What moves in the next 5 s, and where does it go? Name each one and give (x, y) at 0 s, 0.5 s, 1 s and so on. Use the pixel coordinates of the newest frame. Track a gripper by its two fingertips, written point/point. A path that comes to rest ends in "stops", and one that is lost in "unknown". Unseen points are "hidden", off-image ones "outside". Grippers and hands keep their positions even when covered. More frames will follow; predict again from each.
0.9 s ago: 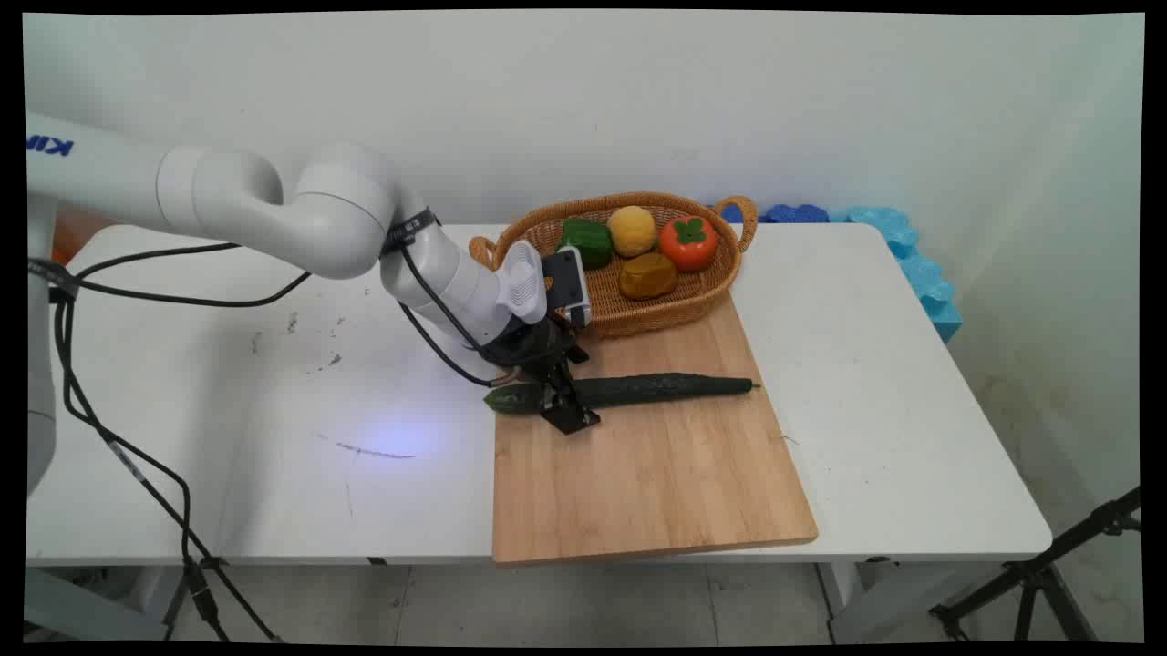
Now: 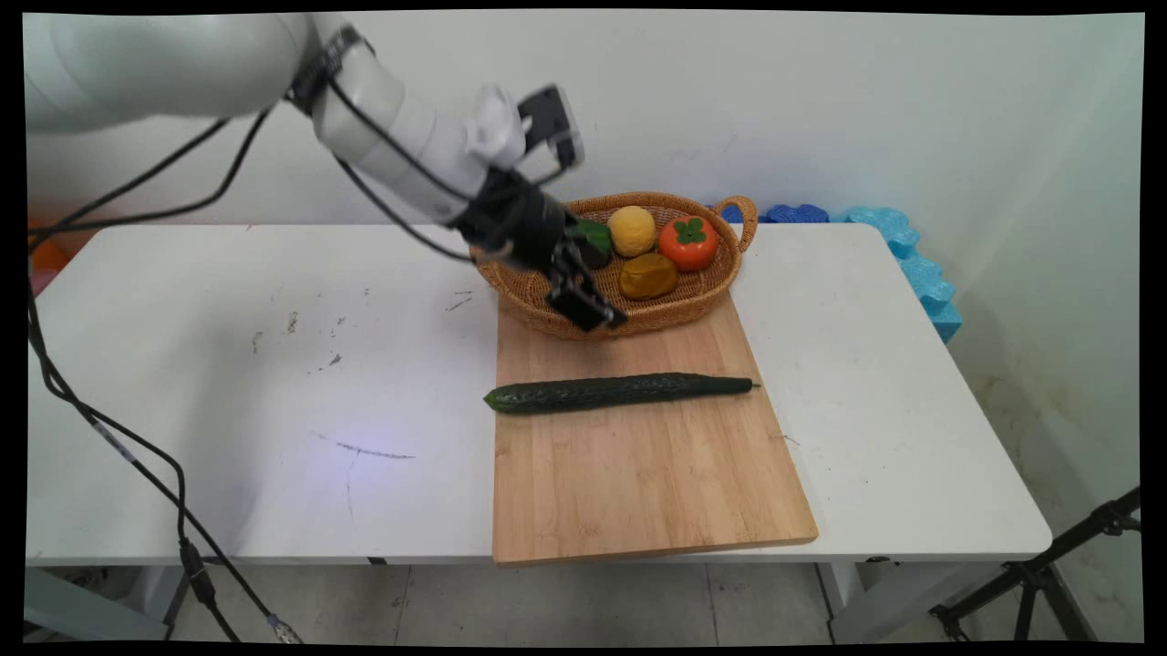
brown potato: (647, 277) (647, 277) (647, 277) (647, 277) (647, 277) (652, 278) (658, 256) (678, 248) (694, 303) (700, 362) (700, 403)
black robot gripper: (611, 328)/(609, 297) (626, 263)/(618, 229) (636, 242)/(625, 201) (646, 263)/(636, 224) (655, 281)/(646, 248) (661, 281)/(652, 259) (667, 259)/(660, 237) (685, 248)/(678, 228) (700, 311)/(695, 285) (702, 376)/(698, 345) (700, 421)/(697, 386)

